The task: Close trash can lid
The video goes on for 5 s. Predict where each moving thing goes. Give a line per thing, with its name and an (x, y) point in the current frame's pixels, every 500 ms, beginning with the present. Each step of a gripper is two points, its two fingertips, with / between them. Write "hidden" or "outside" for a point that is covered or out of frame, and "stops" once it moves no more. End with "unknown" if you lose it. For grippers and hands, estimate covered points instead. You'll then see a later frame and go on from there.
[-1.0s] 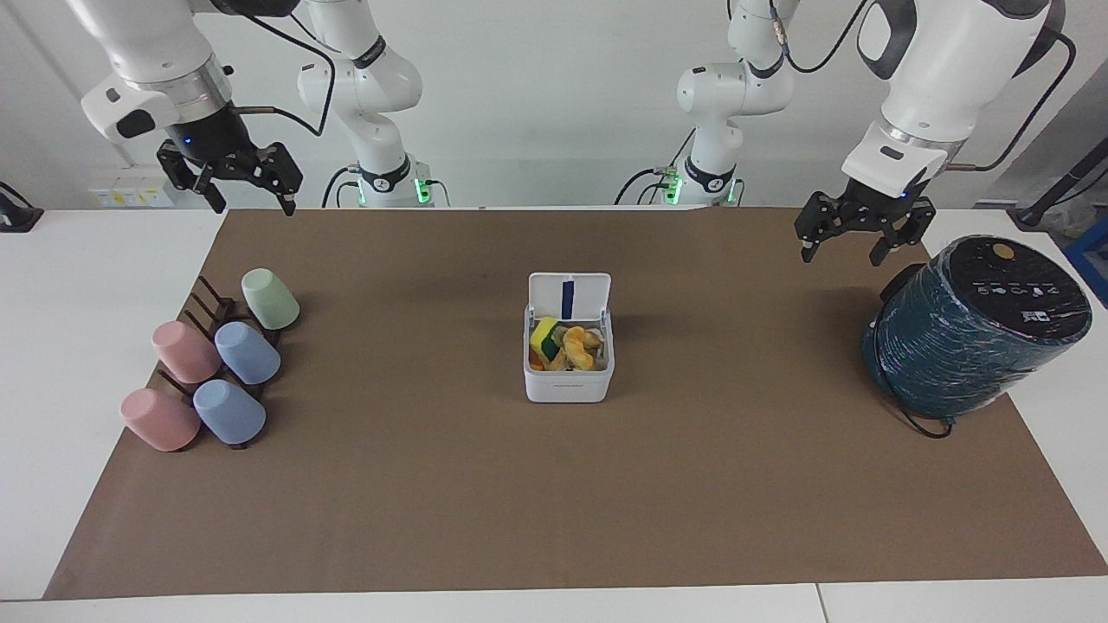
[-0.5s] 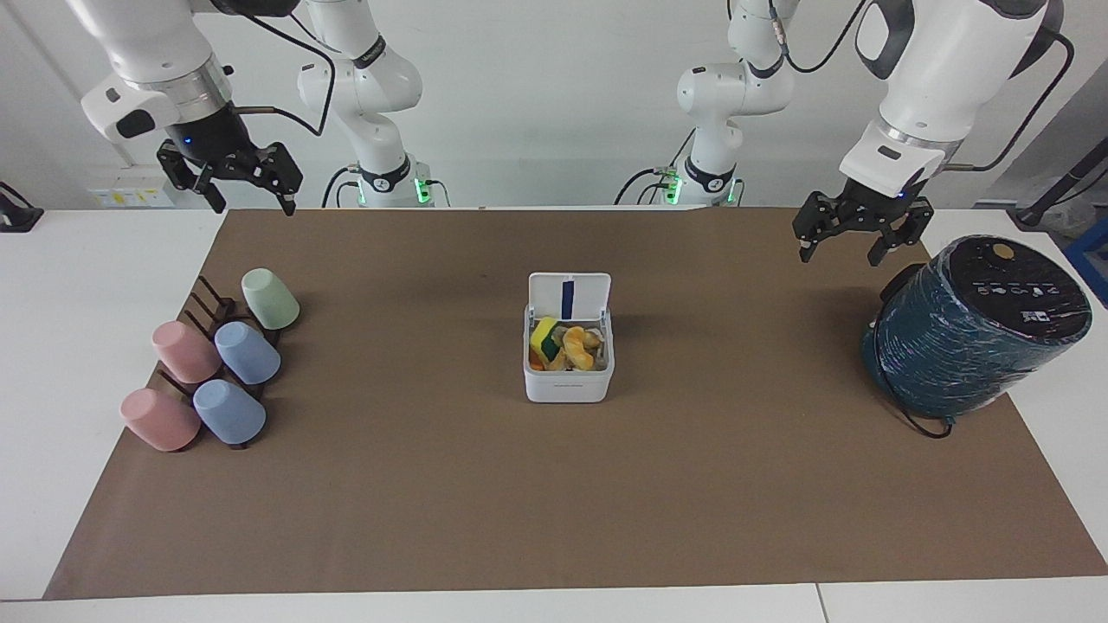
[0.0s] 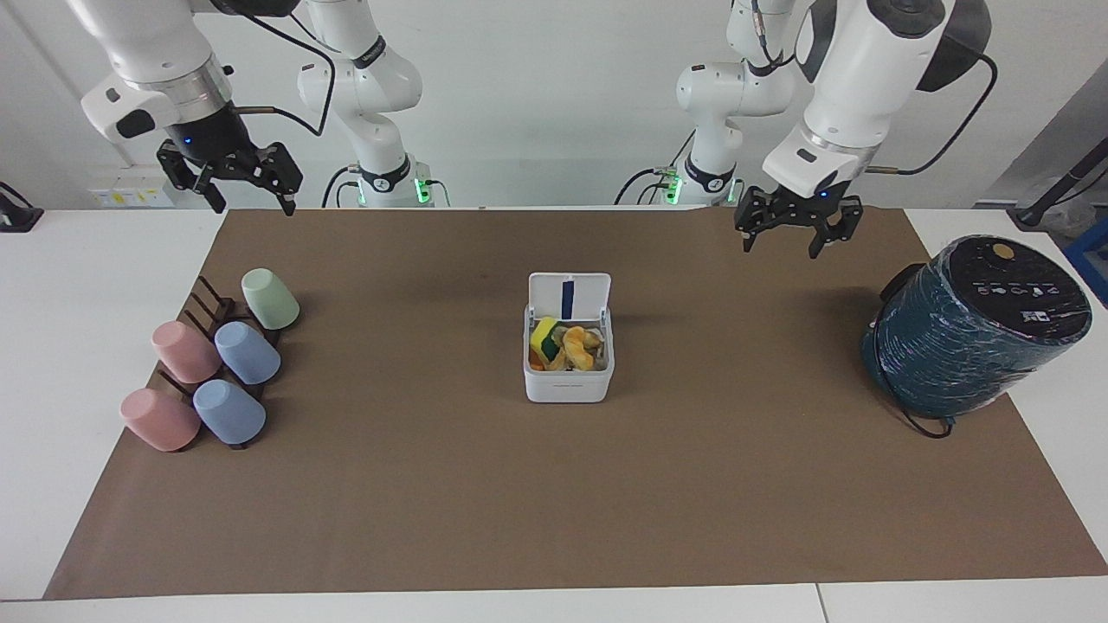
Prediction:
white trash can lid: (570, 298) (570, 298) (570, 298) (570, 298) (570, 298) (570, 305) (570, 315) (568, 324) (568, 329) stops
robot's left gripper: (748, 247)/(809, 252) (648, 235)/(703, 233) (608, 239)/(636, 239) (591, 247)/(598, 247) (574, 272)/(579, 272) (571, 294)/(575, 294) (578, 315)/(582, 315) (588, 327)/(590, 327) (593, 336)/(594, 335) (592, 349)/(593, 349) (592, 351)/(592, 351)

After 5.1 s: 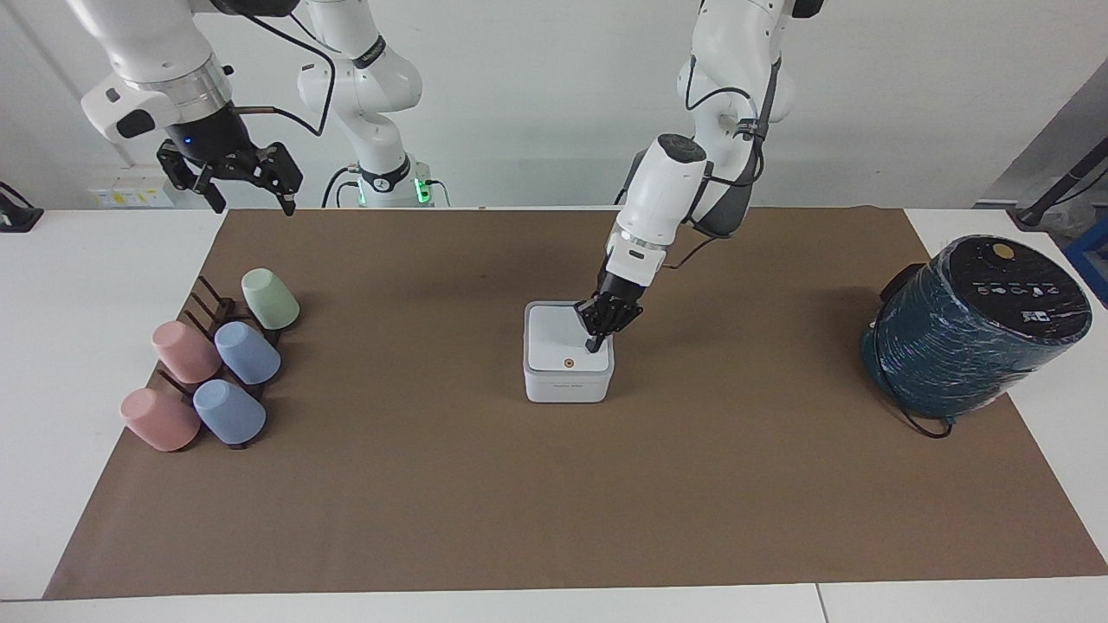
robot's left gripper: (592, 351)/(592, 351) (592, 352)/(592, 352) (591, 353)/(592, 353) (591, 353)/(591, 353) (589, 347)/(590, 347) (639, 317)/(640, 317) (761, 282)/(761, 282) (809, 257)/(827, 257) (795, 245)/(856, 245) stops

